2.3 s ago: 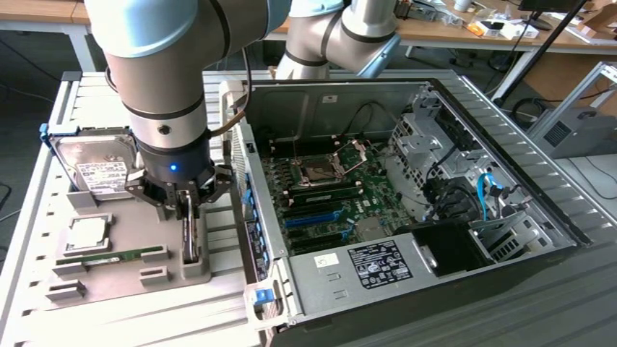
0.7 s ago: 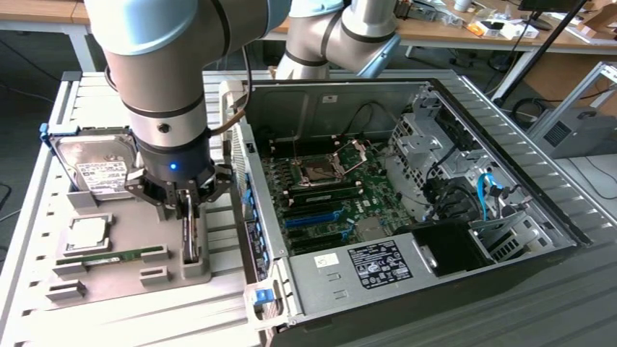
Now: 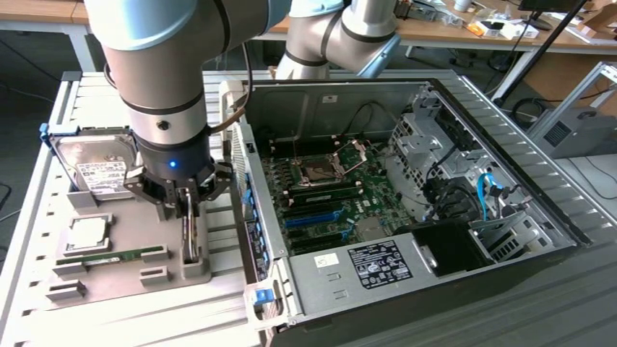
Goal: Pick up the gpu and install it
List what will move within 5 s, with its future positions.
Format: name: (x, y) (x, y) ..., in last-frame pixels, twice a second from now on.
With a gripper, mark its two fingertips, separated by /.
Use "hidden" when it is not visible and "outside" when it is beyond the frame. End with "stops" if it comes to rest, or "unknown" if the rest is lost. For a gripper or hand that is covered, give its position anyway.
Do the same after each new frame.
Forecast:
graphics card: (191, 224) (190, 223) (190, 221) (190, 220) (190, 219) (189, 218) (189, 216) (189, 215) (189, 214) stops
black two-finger gripper: (179, 217)/(197, 215) (178, 216)/(197, 214) (178, 214)/(196, 213) (178, 213)/(196, 211) (178, 212)/(196, 210) (177, 211)/(196, 209) (177, 209)/(196, 208) (177, 207)/(196, 206) (177, 205)/(196, 205) stops

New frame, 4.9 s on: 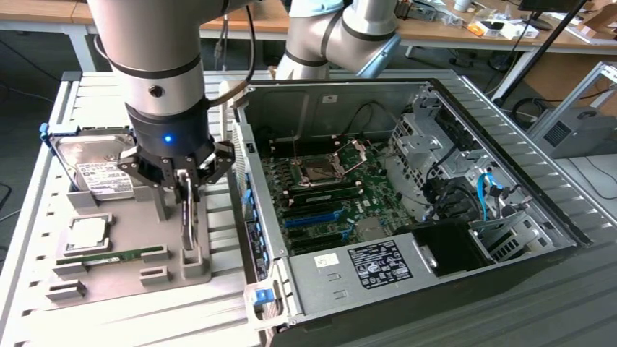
graphics card: (188, 211) (188, 209) (188, 207) (187, 205) (187, 202) (186, 199) (186, 196) (186, 193) (185, 189) (184, 186) (184, 182)
black two-finger gripper: (177, 202)/(197, 201) (177, 200)/(196, 199) (177, 199)/(195, 197) (177, 196)/(195, 194) (176, 193)/(194, 191) (175, 189)/(194, 188) (174, 186)/(194, 184) (173, 182)/(193, 181) (172, 177)/(193, 176) (171, 173)/(192, 172) (170, 169)/(191, 168)

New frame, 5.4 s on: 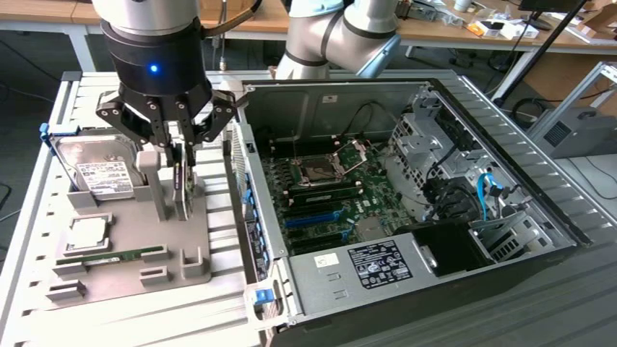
graphics card: (183, 179) (182, 176) (182, 172) (181, 168) (180, 164) (179, 159) (179, 155) (178, 150) (177, 145) (175, 140) (175, 135)
black two-finger gripper: (170, 166)/(191, 165) (169, 162)/(190, 161) (168, 159)/(190, 158) (167, 154)/(189, 153) (166, 149)/(189, 148) (165, 144)/(188, 143) (164, 139)/(187, 138) (163, 133)/(187, 132) (162, 127)/(187, 126) (161, 121)/(186, 120) (160, 116)/(185, 115)

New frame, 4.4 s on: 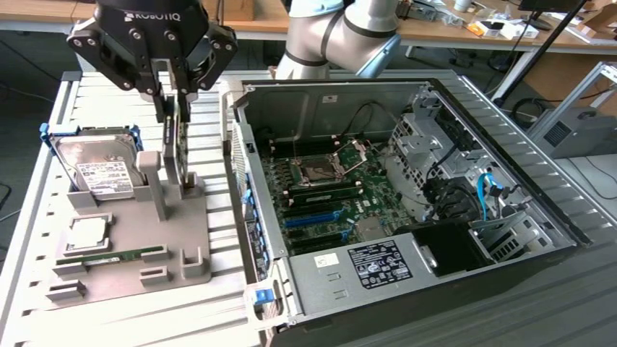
graphics card: (175, 141) (175, 136) (174, 131) (173, 126) (172, 121) (172, 117) (170, 112) (170, 106) (168, 101) (167, 95) (166, 89)
black two-finger gripper: (161, 122)/(186, 121) (160, 117)/(185, 116) (159, 112)/(184, 111) (157, 107)/(183, 106) (156, 102)/(183, 101) (155, 96)/(182, 96) (154, 91)/(182, 91) (153, 86)/(180, 86) (152, 80)/(180, 80) (151, 74)/(179, 74) (149, 68)/(178, 68)

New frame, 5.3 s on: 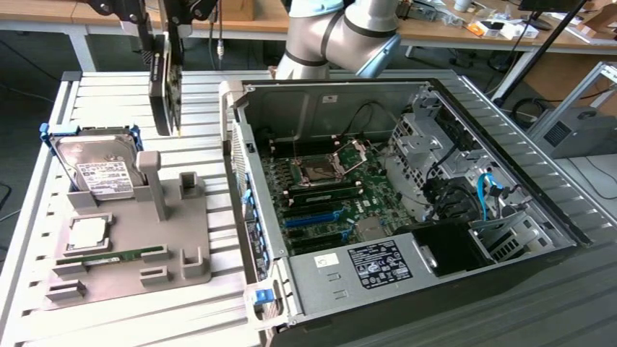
graphics card: (166, 86) (172, 87) (178, 89) (187, 91) (197, 92) (207, 93) (215, 94) (224, 95) (230, 97) (236, 98) (242, 99)
black two-finger gripper: (148, 64)/(177, 64) (155, 66)/(184, 66) (161, 68)/(191, 68) (171, 71)/(200, 71) (183, 72)/(211, 73) (193, 74)/(220, 76) (202, 76)/(227, 78) (211, 78)/(235, 80) (217, 80)/(241, 81) (223, 82)/(248, 83) (229, 84)/(254, 85)

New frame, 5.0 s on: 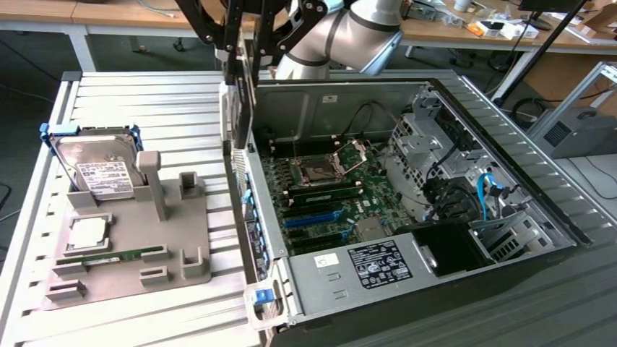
graphics card: (242, 99) (247, 100) (252, 102) (256, 103) (260, 105) (265, 106) (269, 108) (273, 109) (278, 111) (283, 112) (287, 114)
black two-finger gripper: (229, 84)/(254, 85) (235, 85)/(258, 86) (240, 87)/(262, 88) (245, 89)/(267, 89) (249, 91)/(271, 91) (254, 92)/(275, 92) (258, 94)/(279, 93) (263, 96)/(284, 95) (267, 98)/(289, 96) (272, 99)/(293, 98) (277, 101)/(298, 99)

